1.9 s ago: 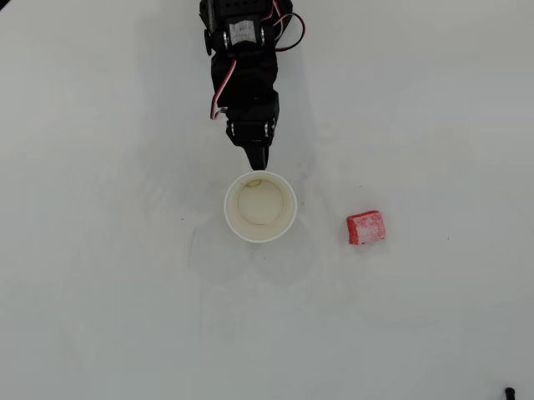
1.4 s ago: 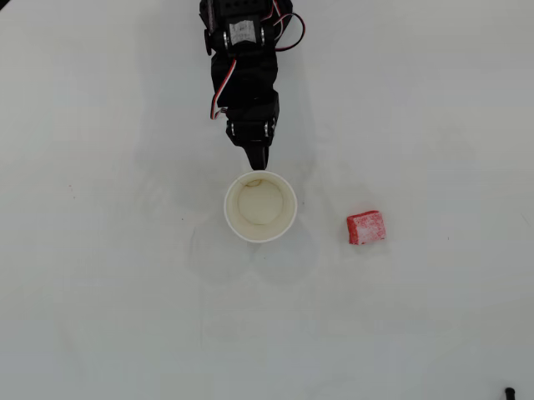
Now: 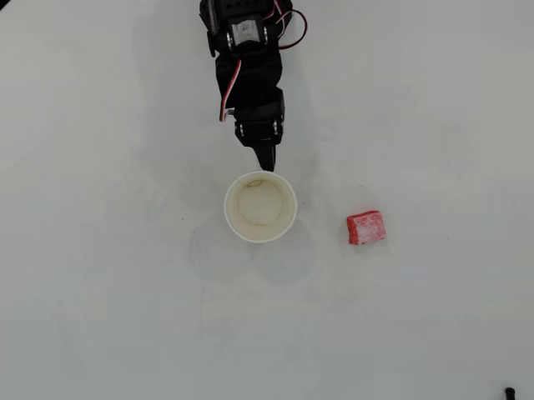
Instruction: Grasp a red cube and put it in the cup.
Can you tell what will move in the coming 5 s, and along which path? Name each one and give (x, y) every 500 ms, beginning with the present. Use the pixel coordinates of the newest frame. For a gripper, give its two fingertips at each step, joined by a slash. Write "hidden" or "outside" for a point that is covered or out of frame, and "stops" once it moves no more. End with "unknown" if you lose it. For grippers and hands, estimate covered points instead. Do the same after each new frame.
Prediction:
black robot gripper: (269, 173)/(271, 171) (299, 164)/(301, 162) (321, 157)/(327, 156) (326, 156)/(333, 152) (319, 155)/(326, 150) (311, 158)/(318, 153) (313, 168)/(321, 164) (316, 179)/(324, 175) (323, 176)/(330, 171) (329, 191)/(337, 182) (323, 213)/(333, 202)

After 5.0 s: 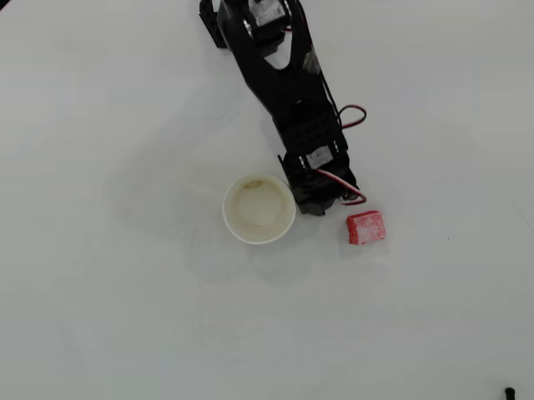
white paper cup: (259, 209) (253, 214) (248, 217) stops
black robot gripper: (323, 213)/(333, 202) (328, 216)/(339, 204) (335, 211)/(345, 199) (331, 206)/(363, 186) (338, 211)/(376, 188) (345, 222)/(385, 199) (348, 234)/(389, 210) (346, 241)/(389, 215) (340, 242)/(388, 214) (337, 245)/(385, 217) (334, 247)/(383, 220)

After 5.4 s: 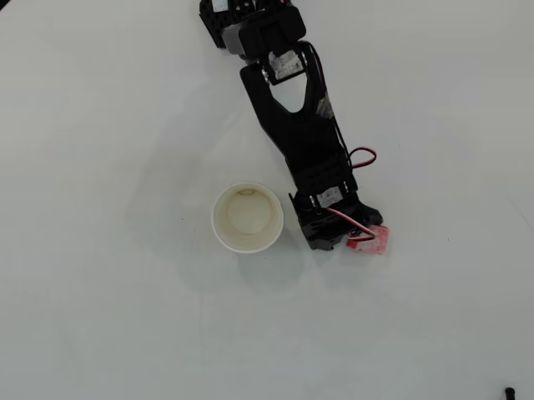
red cube: (368, 238) (363, 251) (361, 256) (356, 268) (351, 279) (343, 275) (335, 255) (341, 232) (311, 231) (273, 218) (255, 218)
white paper cup: (248, 217) (248, 217) (248, 217) (248, 217) (248, 217) (244, 216) (239, 213) stops
black robot gripper: (332, 248)/(380, 222) (329, 261)/(378, 235) (328, 268)/(377, 241) (327, 274)/(368, 252) (329, 276)/(357, 259) (322, 270)/(350, 254) (313, 251)/(342, 236) (318, 229)/(349, 214) (288, 226)/(322, 212) (250, 212)/(286, 204) (232, 210)/(270, 205)

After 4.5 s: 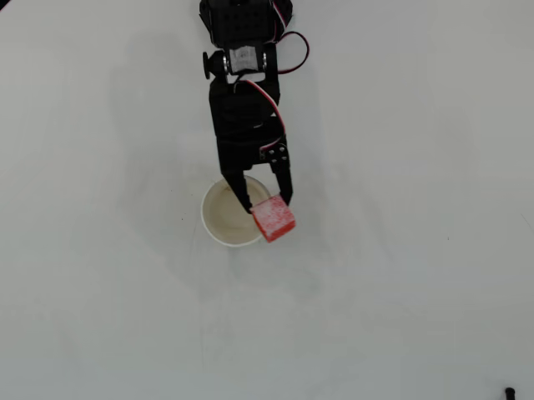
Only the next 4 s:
red cube: (273, 218) (255, 218) (247, 207) (241, 207) stops
black robot gripper: (250, 212)/(286, 204) (232, 210)/(270, 205) (229, 209)/(282, 206) (215, 206)/(259, 208) (187, 188)/(199, 189) (211, 156)/(220, 157) (264, 161)/(268, 160) (264, 168)/(267, 167) (264, 174)/(267, 173)

